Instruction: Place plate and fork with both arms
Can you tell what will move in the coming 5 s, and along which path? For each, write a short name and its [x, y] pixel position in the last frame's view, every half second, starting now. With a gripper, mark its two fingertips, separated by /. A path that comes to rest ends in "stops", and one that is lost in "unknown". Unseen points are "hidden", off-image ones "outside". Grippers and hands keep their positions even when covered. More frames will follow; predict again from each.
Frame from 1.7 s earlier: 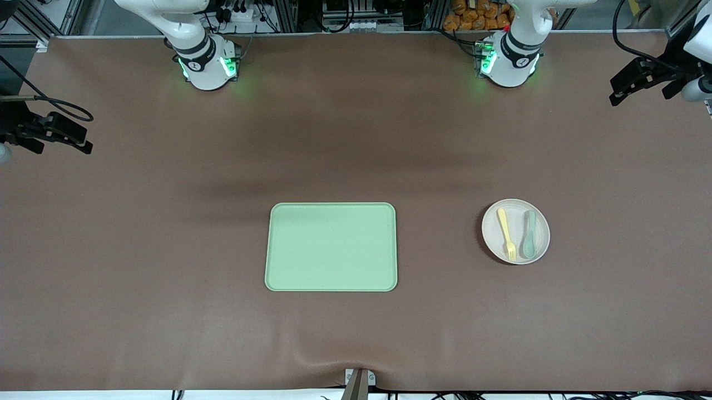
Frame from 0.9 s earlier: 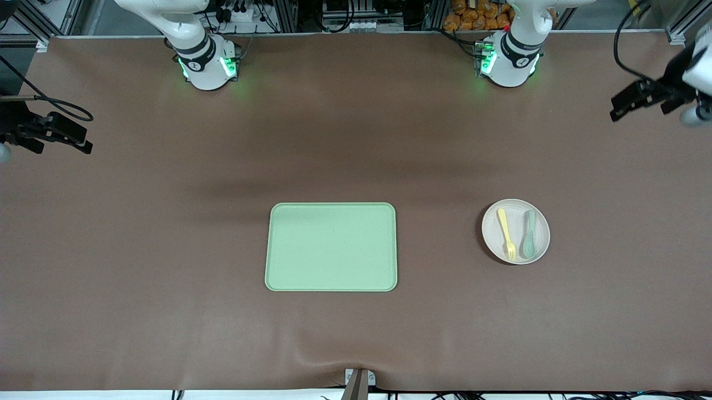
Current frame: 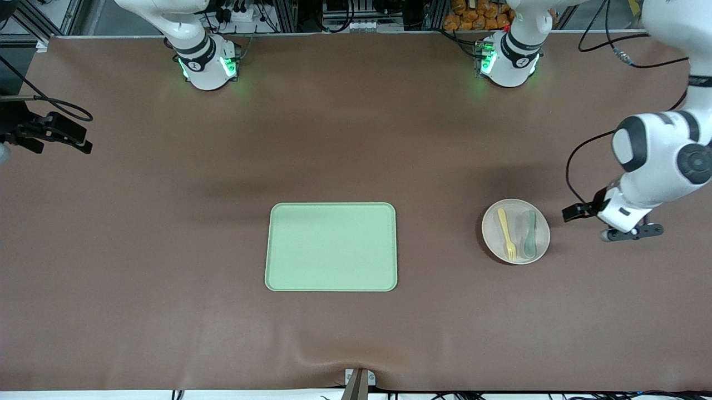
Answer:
round beige plate: [515, 231] [515, 231] [515, 231] [515, 231] [516, 235] [474, 234] [421, 232] [385, 238] [356, 248] stops
yellow fork: [506, 234] [506, 234] [506, 234] [506, 234] [509, 237] [468, 236] [417, 233] [381, 238] [353, 248] stops
pale green spoon: [530, 234] [530, 234] [530, 234] [530, 234] [532, 236] [491, 236] [439, 235] [402, 241] [372, 250] stops
robot's left gripper: [566, 220]/[596, 215] [551, 228]/[576, 225] [548, 232]/[571, 228] [543, 232]/[556, 229] [543, 230]/[547, 229] [529, 232]/[530, 232] [465, 234]/[466, 234] [402, 234]/[404, 234] [385, 245]/[386, 245] [381, 247]/[387, 247] [376, 248]/[403, 249]

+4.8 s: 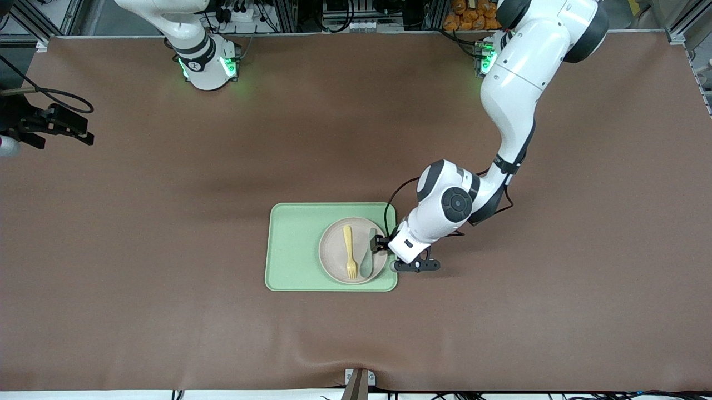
robot's left gripper: [374, 250]/[394, 250] [438, 232]/[473, 231] [567, 188]/[608, 183] [612, 142]/[657, 136] [617, 139]/[665, 135] [621, 142]/[668, 137] [621, 142]/[668, 138] [624, 142]/[672, 139] [625, 142]/[673, 139] [632, 142]/[680, 139] [633, 144]/[680, 140]
robot's right gripper: [46, 145]/[91, 141] [93, 178]/[135, 169] [155, 227]/[193, 216] [238, 258]/[273, 253] [287, 266]/[319, 264] [316, 257]/[344, 254] [328, 250]/[350, 247] [333, 247]/[352, 244] [335, 245]/[354, 242] [338, 245]/[351, 243] [339, 243]/[345, 242]

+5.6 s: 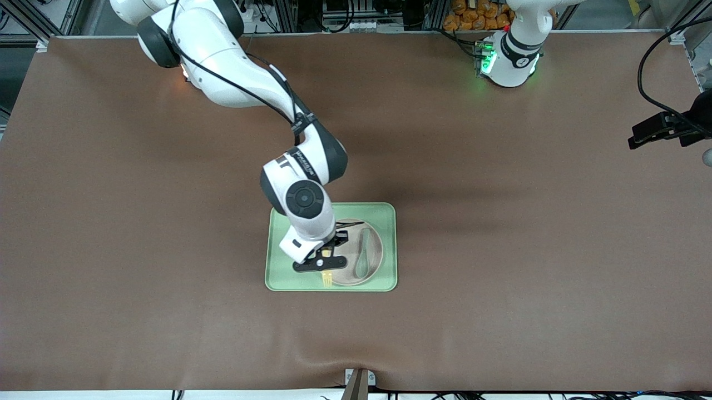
yellow fork: [326, 259] [303, 264] [297, 261] [294, 259] stops
robot's right gripper: [320, 248]/[327, 247] [299, 251]/[305, 250] [292, 248]/[299, 248] [288, 246]/[295, 246] [271, 248]/[299, 247] [207, 261]/[242, 264] [144, 243]/[182, 249] [91, 220]/[131, 228] [47, 198]/[85, 204] [39, 159]/[80, 164] [36, 154]/[79, 159]

